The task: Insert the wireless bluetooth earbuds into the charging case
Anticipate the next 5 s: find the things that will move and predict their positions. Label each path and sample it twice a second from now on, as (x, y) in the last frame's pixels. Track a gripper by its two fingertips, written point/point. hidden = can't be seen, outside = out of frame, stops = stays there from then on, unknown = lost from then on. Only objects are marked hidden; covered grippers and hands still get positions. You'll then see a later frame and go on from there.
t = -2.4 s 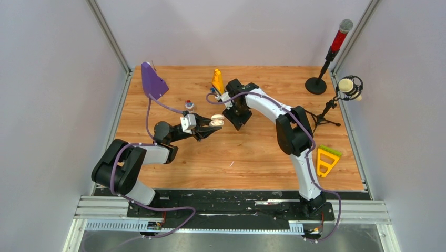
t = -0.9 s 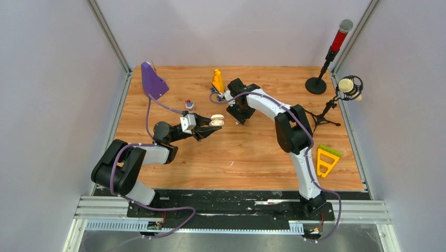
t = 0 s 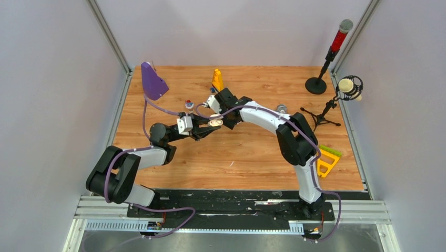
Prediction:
robot's left gripper: (219, 121)/(221, 126) (220, 122)/(221, 127) (220, 122)/(221, 127) (220, 122)/(221, 127) (220, 124)/(221, 129) (225, 126)/(226, 131) (227, 128)/(228, 132) stops
robot's right gripper: (231, 124)/(236, 117) (235, 125)/(239, 119) (236, 125)/(239, 122) (237, 124)/(238, 122) (244, 112)/(246, 110) (240, 109)/(241, 107) (229, 127)/(230, 124) (226, 128)/(227, 125) (226, 129)/(226, 126) (229, 125)/(229, 122) (229, 127)/(230, 124)

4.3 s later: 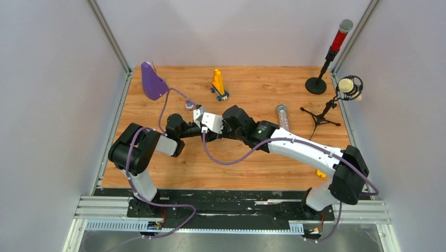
white charging case: hidden hidden hidden hidden (224, 131) (228, 138) (230, 137) (230, 138) stops
robot's left gripper: (227, 130)/(227, 134) (228, 131)/(229, 135) (228, 131)/(228, 135) (228, 131)/(228, 135) (228, 131)/(228, 136) (231, 140)/(231, 145) (234, 139)/(234, 143) (235, 145)/(234, 148) stops
robot's right gripper: (227, 127)/(228, 124) (230, 126)/(231, 123) (225, 140)/(226, 137) (228, 135)/(229, 133) (233, 133)/(233, 131) (234, 124)/(235, 122) (231, 139)/(231, 138) (233, 138)/(234, 138) (235, 147)/(236, 147) (238, 143)/(239, 142) (238, 142)/(239, 141)

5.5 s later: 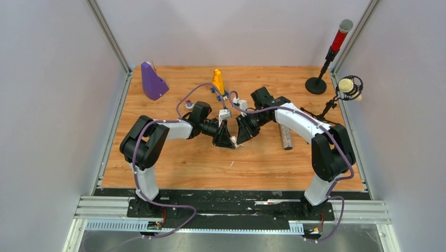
white charging case: (233, 140) (236, 145) (237, 146) (236, 146) (235, 146) (235, 146) (237, 146) (228, 139) (219, 131) stops
robot's left gripper: (236, 146)/(236, 148) (237, 150)/(236, 153) (237, 150)/(237, 152) (237, 151)/(236, 153) (237, 151)/(236, 154) (236, 151)/(235, 153) (236, 152)/(234, 154) (233, 151)/(232, 154) (219, 136)/(219, 139) stops
robot's right gripper: (238, 142)/(239, 141) (242, 136)/(244, 135) (245, 134)/(250, 131) (238, 140)/(241, 136) (237, 146)/(240, 139) (236, 146)/(241, 138) (243, 138)/(250, 127) (252, 125)/(262, 107) (244, 144)/(245, 129) (243, 147)/(242, 136) (245, 146)/(244, 138)

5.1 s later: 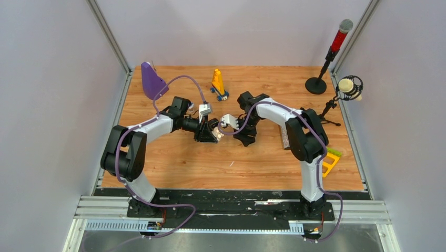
robot's right gripper: (245, 146)/(244, 138) (244, 144)/(243, 141) (243, 136)/(243, 129) (248, 142)/(243, 133) (247, 139)/(242, 132) (248, 143)/(243, 138) (246, 145)/(243, 142) (245, 146)/(242, 142) (247, 148)/(244, 144) (250, 151)/(246, 146) (252, 153)/(249, 148)

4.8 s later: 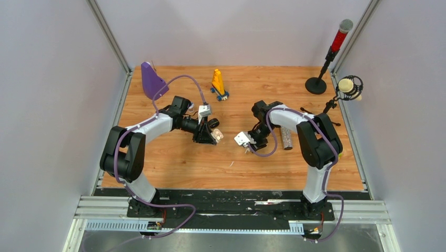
robot's right gripper: (253, 152)/(249, 148) (252, 153)/(248, 148) (251, 153)/(247, 148) (250, 152)/(248, 150) (250, 148)/(248, 145) (251, 130)/(249, 127) (240, 126)/(238, 123) (229, 130)/(228, 127) (225, 139)/(224, 135) stops

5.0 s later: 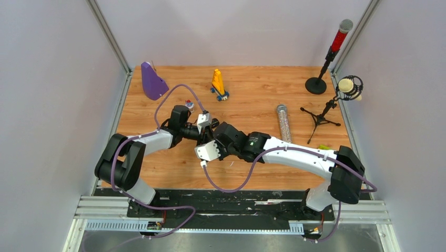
robot's left gripper: (222, 144)/(222, 147) (222, 144)/(222, 148) (222, 144)/(221, 148) (221, 145)/(221, 148) (221, 143)/(221, 147) (221, 141)/(221, 144) (221, 139)/(221, 143) (221, 137)/(220, 141) (220, 135)/(219, 139) stops
robot's right gripper: (224, 140)/(223, 137) (224, 139)/(223, 135) (223, 139)/(222, 136) (222, 140)/(221, 136) (222, 139)/(221, 135) (220, 137)/(219, 133) (219, 137)/(217, 128) (216, 138)/(214, 125) (222, 125)/(223, 110) (216, 127)/(218, 113) (212, 131)/(213, 117)

